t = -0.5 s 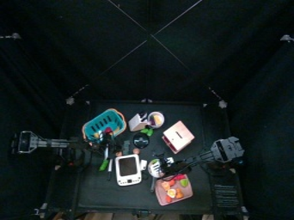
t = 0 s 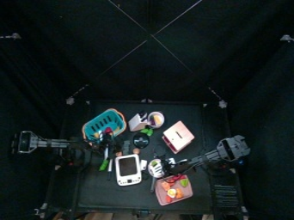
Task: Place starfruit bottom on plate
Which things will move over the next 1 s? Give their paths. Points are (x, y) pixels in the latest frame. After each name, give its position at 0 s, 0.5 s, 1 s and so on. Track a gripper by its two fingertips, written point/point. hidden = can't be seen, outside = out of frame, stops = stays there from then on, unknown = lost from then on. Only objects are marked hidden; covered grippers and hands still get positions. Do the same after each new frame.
green starfruit piece: (155, 164) (171, 182) (179, 183)
white slotted spatula: (161, 168) (180, 183) (187, 185)
right gripper: (163, 166)/(164, 169) (181, 181)/(183, 184) (188, 182)/(190, 186)

